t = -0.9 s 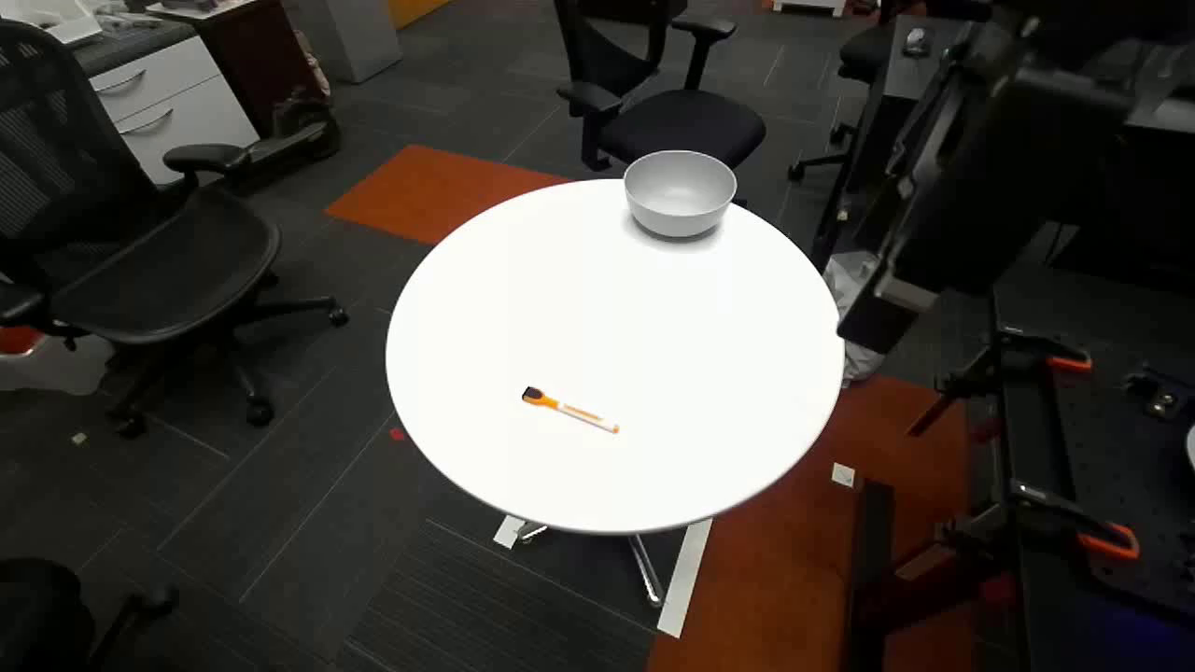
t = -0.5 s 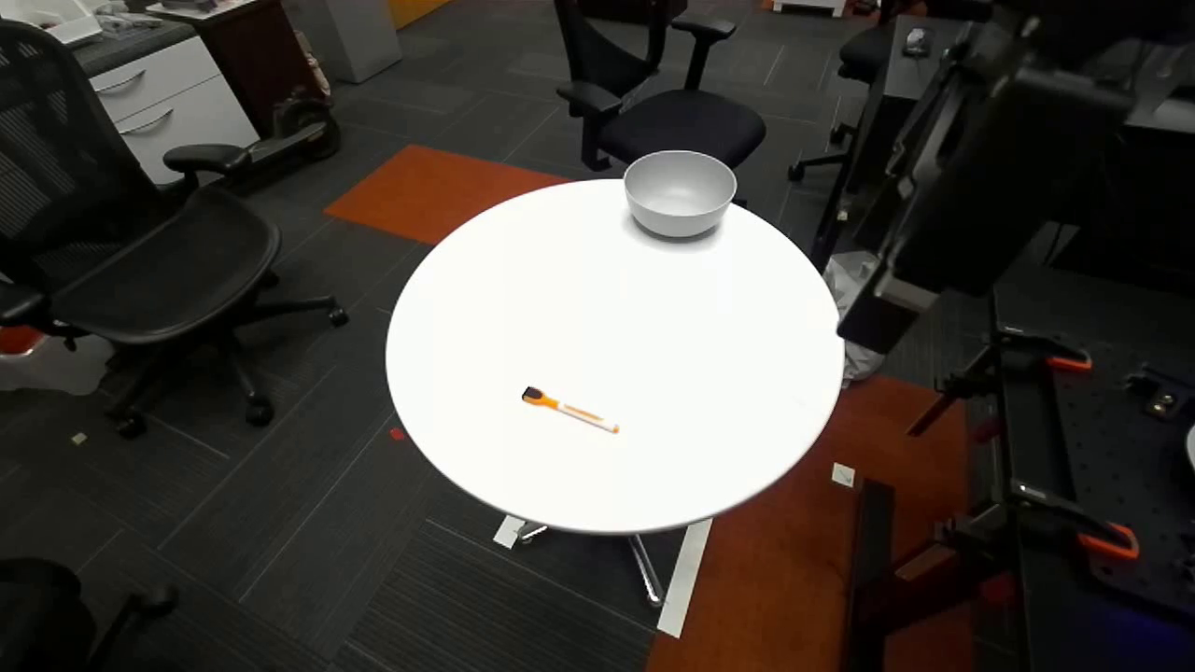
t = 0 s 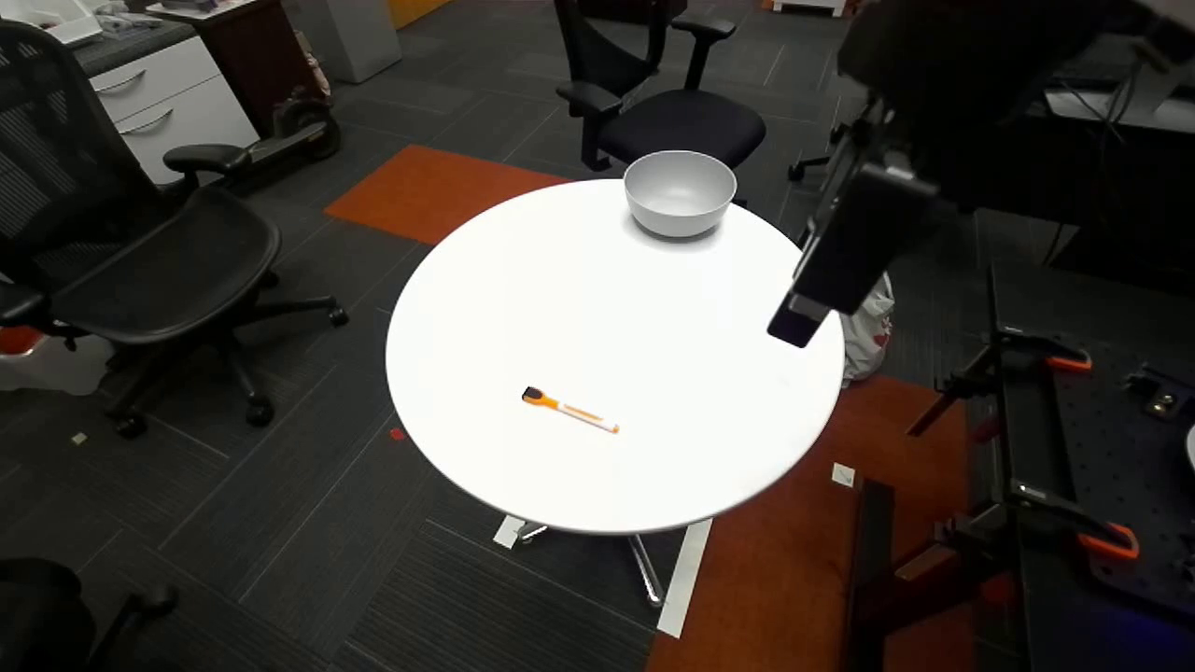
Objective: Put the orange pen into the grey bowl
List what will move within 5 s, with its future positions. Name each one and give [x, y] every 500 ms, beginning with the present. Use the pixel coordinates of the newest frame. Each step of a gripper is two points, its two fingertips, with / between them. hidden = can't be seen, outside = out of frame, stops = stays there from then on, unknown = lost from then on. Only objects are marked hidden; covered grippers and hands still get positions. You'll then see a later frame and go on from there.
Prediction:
orange pen: [570, 409] [570, 409] [570, 409] [570, 409] [570, 409] [570, 409] [569, 404] [574, 364] [603, 269] [638, 186] [674, 137]
gripper: [809, 249]/[788, 330] [707, 294]/[677, 366] [636, 309]/[599, 371] [598, 339]/[561, 402] [584, 352]/[546, 410] [571, 373]/[544, 411] [556, 390]/[551, 397] [543, 363]/[537, 369] [579, 257]/[571, 260] [639, 167]/[632, 167] [677, 117]/[669, 116]

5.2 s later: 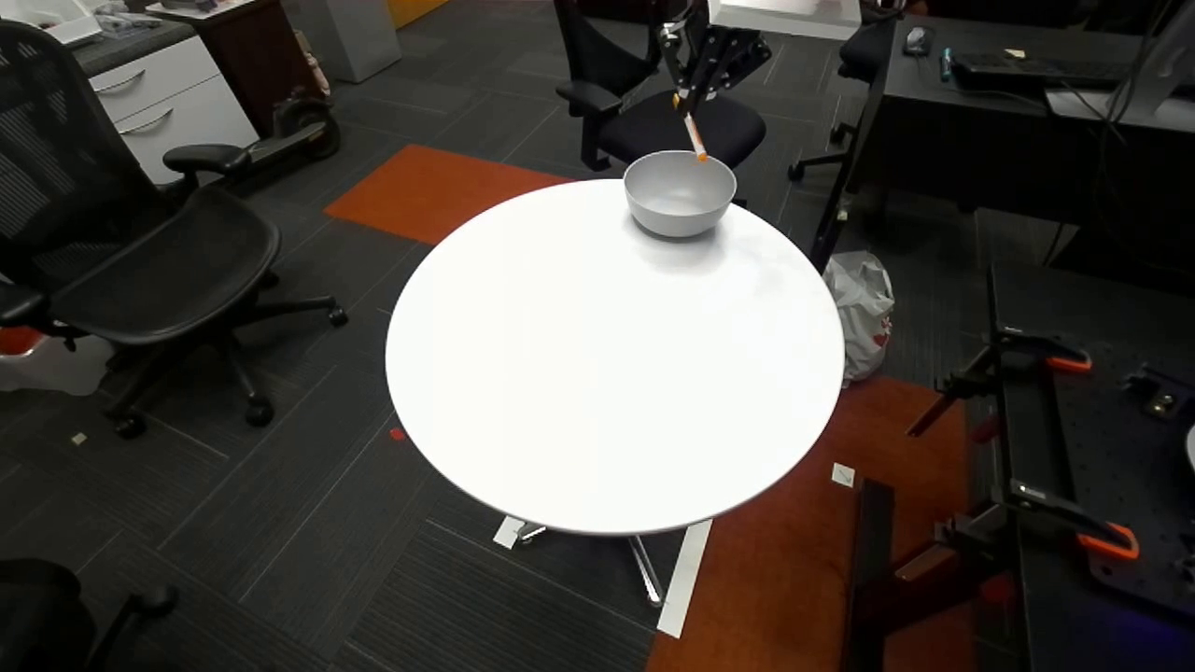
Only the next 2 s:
orange pen: [687, 123] [694, 116] [690, 148] [685, 182] [682, 207]
gripper: [691, 110]/[683, 110] [699, 103]/[691, 102] [683, 134]/[676, 134] [679, 148]/[654, 146] [691, 146]/[637, 140]

